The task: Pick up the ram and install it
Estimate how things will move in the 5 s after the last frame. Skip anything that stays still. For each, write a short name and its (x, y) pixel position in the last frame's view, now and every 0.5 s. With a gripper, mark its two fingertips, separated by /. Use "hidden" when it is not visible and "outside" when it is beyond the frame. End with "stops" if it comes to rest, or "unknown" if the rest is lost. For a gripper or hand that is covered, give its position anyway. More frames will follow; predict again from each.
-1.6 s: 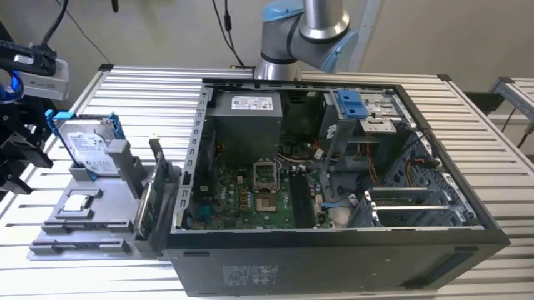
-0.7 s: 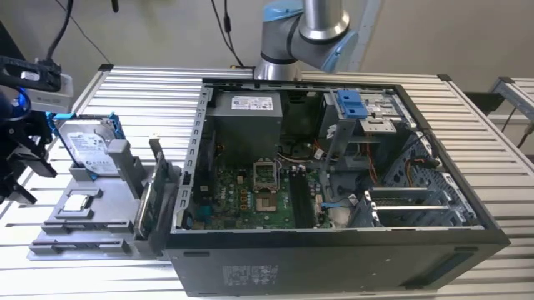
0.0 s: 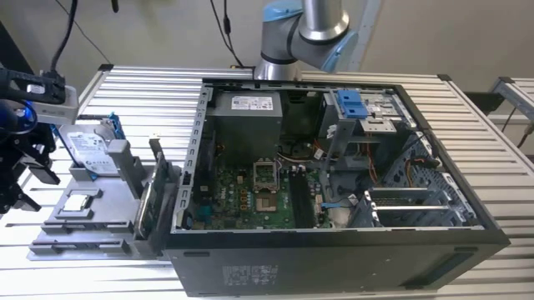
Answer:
gripper: (52, 187)/(36, 213) (55, 191)/(40, 216) (59, 195)/(43, 220) (61, 200)/(46, 224) (62, 206)/(48, 231) (64, 210)/(51, 235) (67, 213)/(54, 238) (69, 217)/(56, 241) (72, 220)/(59, 244) (74, 223)/(61, 247) (75, 226)/(63, 250)

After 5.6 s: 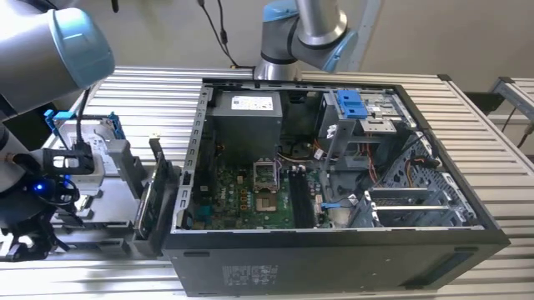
gripper: (77, 229)/(66, 253) (80, 231)/(68, 255) (81, 234)/(70, 257) (83, 236)/(73, 260) (84, 237)/(73, 260) (84, 237)/(73, 260) (84, 237)/(73, 260) (82, 241)/(75, 256) (80, 247)/(78, 250) stops

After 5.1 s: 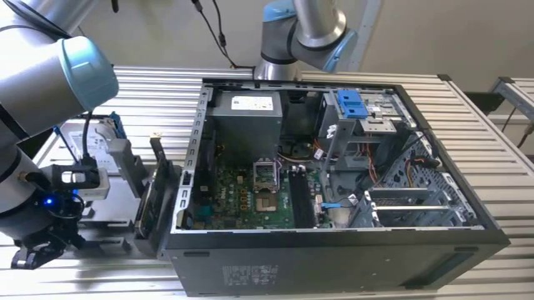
RAM stick: (79, 243) (77, 242) (72, 238) (66, 232) (60, 225) (53, 218) (45, 209) (37, 199) (28, 188) (19, 178) (9, 167)
gripper: (79, 247)/(78, 250) (78, 246)/(76, 248) (72, 240)/(70, 243) (65, 234)/(64, 236) (58, 227)/(56, 230) (50, 219)/(48, 222) (41, 211)/(40, 214) (32, 202)/(30, 205) (22, 192)/(20, 195) (10, 181)/(8, 184) outside

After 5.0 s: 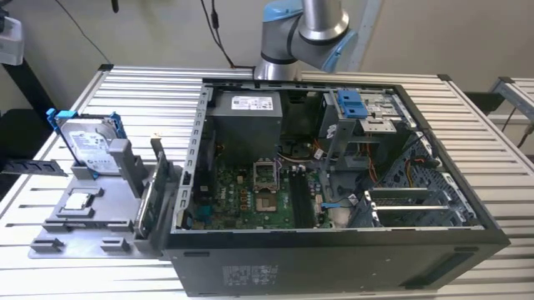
RAM stick: (9, 167) (3, 157) (3, 151) (10, 150) (27, 150) (45, 149) (64, 149) (84, 148) (104, 148) (125, 149) (141, 149)
gripper: outside outside outside outside (18, 154)/(16, 158) (40, 154)/(38, 157) (61, 154)/(59, 157) (82, 154)/(81, 157) (103, 153)/(101, 157) (122, 153)/(121, 157) (140, 153)/(139, 156)

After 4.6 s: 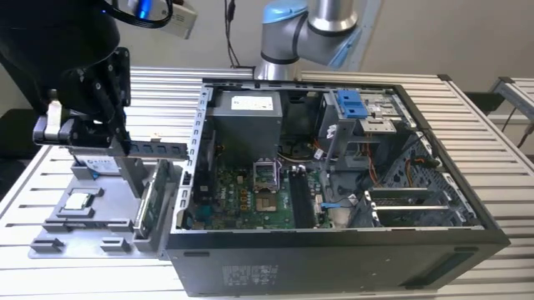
RAM stick: (128, 149) (144, 149) (160, 149) (177, 149) (192, 149) (206, 149) (220, 149) (235, 149) (249, 149) (266, 149) (285, 149)
gripper: (126, 153)/(124, 157) (144, 153)/(143, 157) (161, 153)/(160, 156) (177, 153)/(176, 156) (191, 153)/(191, 156) (204, 153)/(204, 156) (217, 153)/(217, 156) (230, 153)/(230, 156) (246, 153)/(247, 156) (264, 153)/(264, 156) (283, 153)/(283, 156)

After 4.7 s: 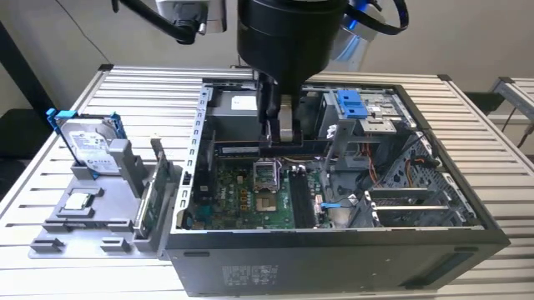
RAM stick: (273, 149) (293, 149) (313, 149) (334, 148) (354, 148) (373, 148) (392, 148) (407, 148) (413, 148) (413, 148) (407, 148)
gripper: (271, 153)/(272, 156) (290, 153)/(291, 156) (309, 153)/(310, 156) (327, 153)/(328, 156) (346, 152)/(347, 155) (364, 152)/(365, 155) (382, 152)/(383, 155) (396, 152)/(397, 155) (398, 152)/(399, 155) (398, 152)/(399, 155) (393, 152)/(395, 155)

